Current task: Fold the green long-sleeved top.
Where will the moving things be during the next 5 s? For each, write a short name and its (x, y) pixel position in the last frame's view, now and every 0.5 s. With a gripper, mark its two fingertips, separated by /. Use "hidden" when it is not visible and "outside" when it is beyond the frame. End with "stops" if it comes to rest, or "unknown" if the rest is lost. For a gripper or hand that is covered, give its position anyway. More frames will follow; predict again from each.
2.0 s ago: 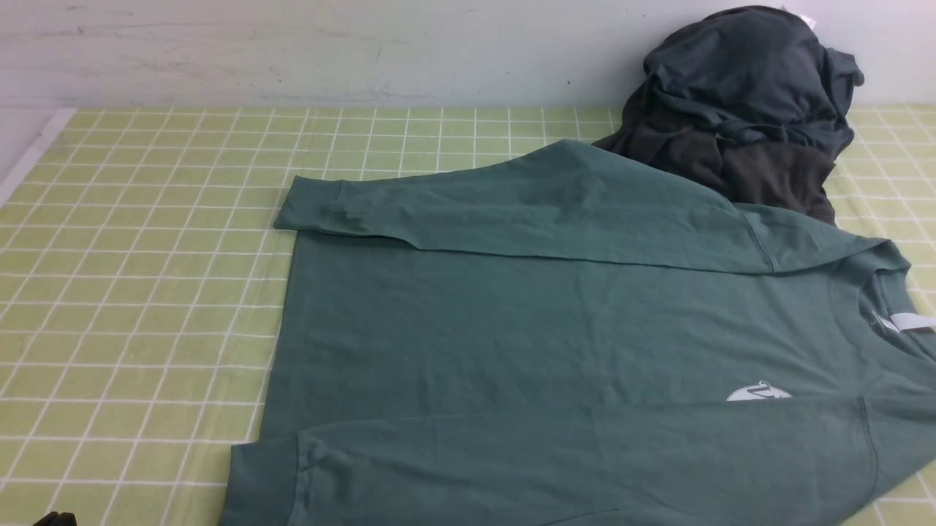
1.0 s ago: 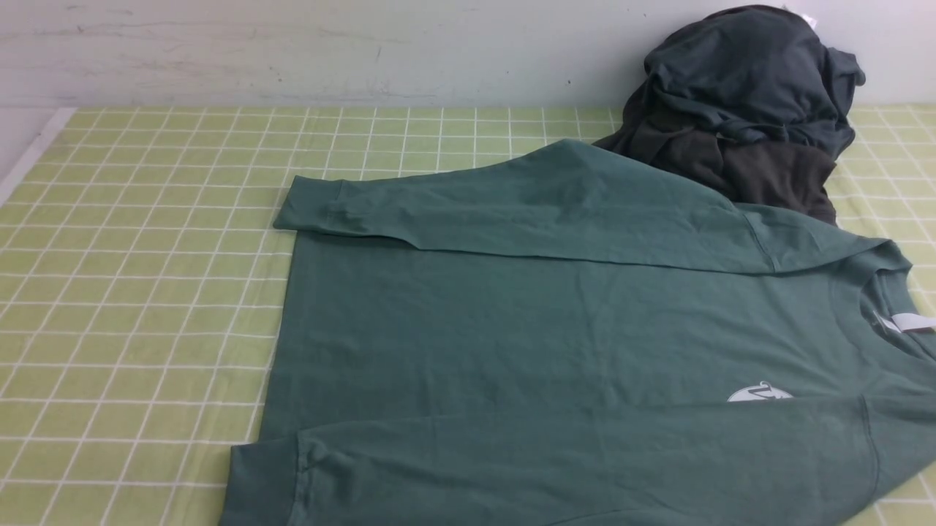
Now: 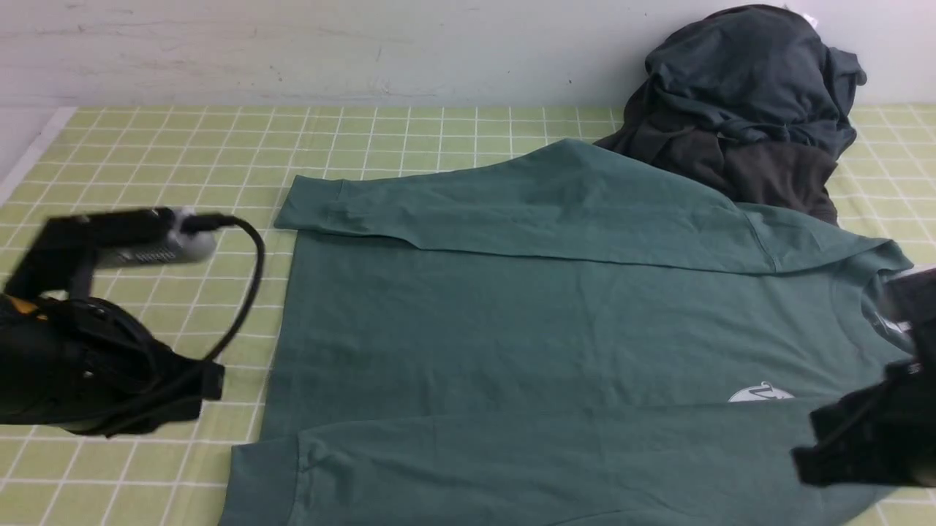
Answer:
robot's left gripper: (194, 404)/(194, 404) (223, 458)/(253, 456) (283, 427)/(285, 427) (285, 216)/(287, 217) (290, 198)/(311, 199) (289, 222)/(303, 222) (299, 159)/(299, 159) (288, 216)/(313, 218) (308, 203)/(311, 203) (289, 233)/(292, 233) (250, 397)/(260, 399)
robot's right gripper: (832, 422)/(832, 422) (724, 455)/(724, 455) (723, 456)/(723, 456) (722, 454)/(723, 454) (722, 452)/(722, 452) (719, 448)/(719, 448) (719, 448)/(719, 447) (719, 448)/(719, 447) (719, 446)/(719, 446) (723, 451)/(723, 451) (724, 454)/(724, 454)

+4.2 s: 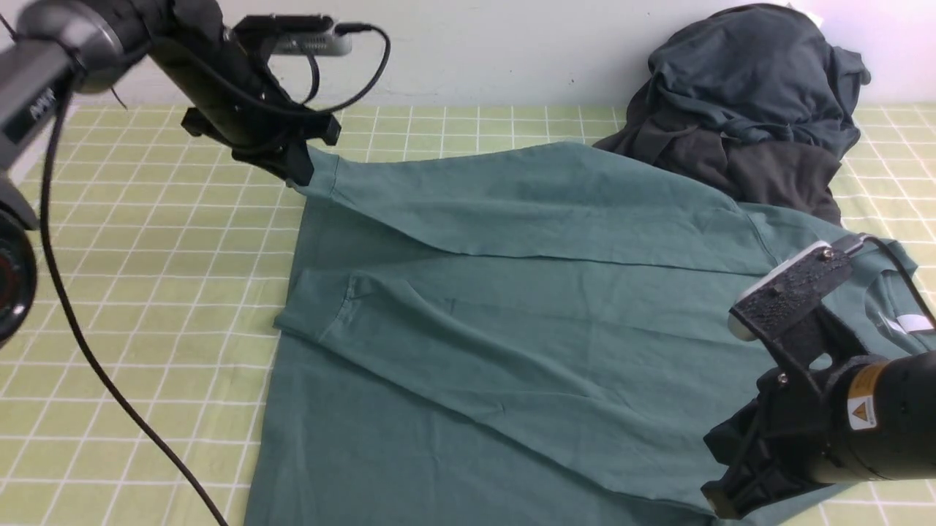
green long-sleeved top: (588, 352) (585, 359) (583, 366) (580, 369) (578, 370) (575, 372) (574, 372) (569, 368) (545, 308) (536, 257) (541, 257)
robot's left gripper: (307, 178)/(310, 179) (267, 326)/(270, 327) (217, 404)/(250, 417) outside outside outside outside outside (243, 266)/(244, 267) (260, 145)/(261, 145) (263, 137)/(293, 141)
robot's right gripper: (719, 446)/(719, 446) (724, 453)/(724, 453) (734, 472)/(734, 472) (744, 497)/(744, 497) (752, 493)/(752, 493) (828, 464)/(833, 447) (854, 508)/(846, 463) (861, 442)/(861, 441) (835, 319)/(835, 318) (733, 191)/(733, 190) (739, 188)/(753, 176)

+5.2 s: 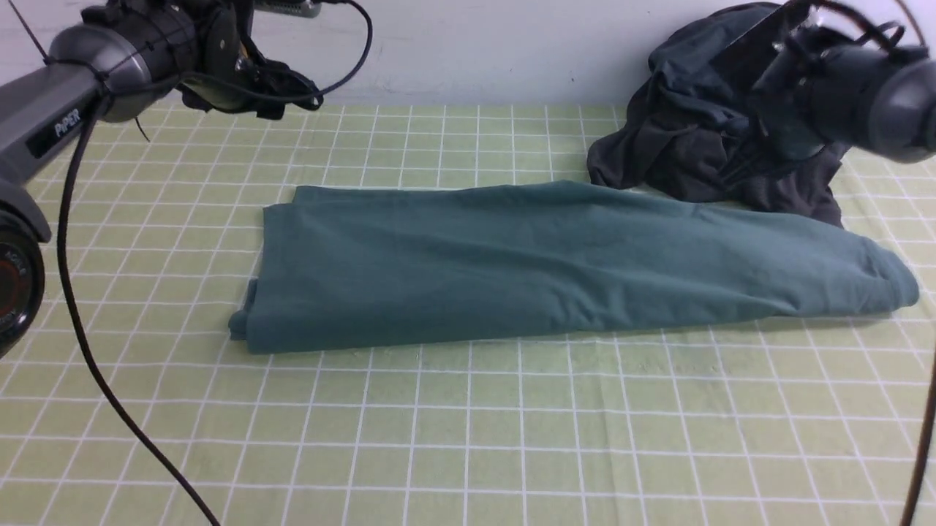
green long-sleeved top: (544, 266) (544, 266) (544, 266) (596, 266) (580, 269) (511, 274) (496, 274) stops
robot's left gripper: (242, 95)/(281, 101) (163, 38)/(166, 39) (54, 261)/(54, 261) outside (57, 396)/(57, 396) (65, 391)/(65, 391) (66, 399)/(66, 399) (78, 386)/(78, 386) stops
robot's right gripper: (776, 163)/(797, 149) (858, 279)/(867, 279) (867, 301)/(915, 309) outside (716, 78)/(720, 78) (396, 211)/(399, 210) (324, 209)/(357, 199) (351, 287)/(353, 286) outside outside outside

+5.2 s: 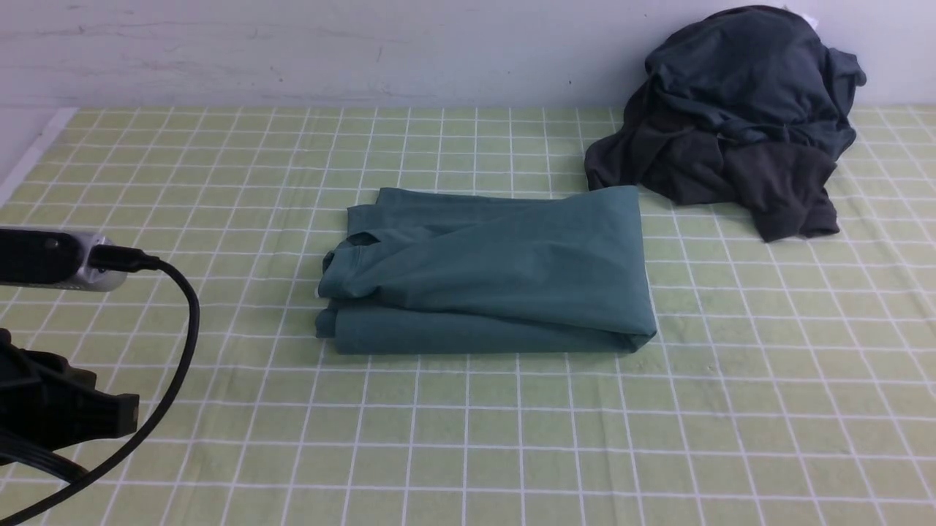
robot's left gripper: (80, 386)/(80, 386) (80, 386)/(80, 386) (80, 386)/(80, 386) (80, 386)/(80, 386) (80, 390)/(81, 390) outside outside stops

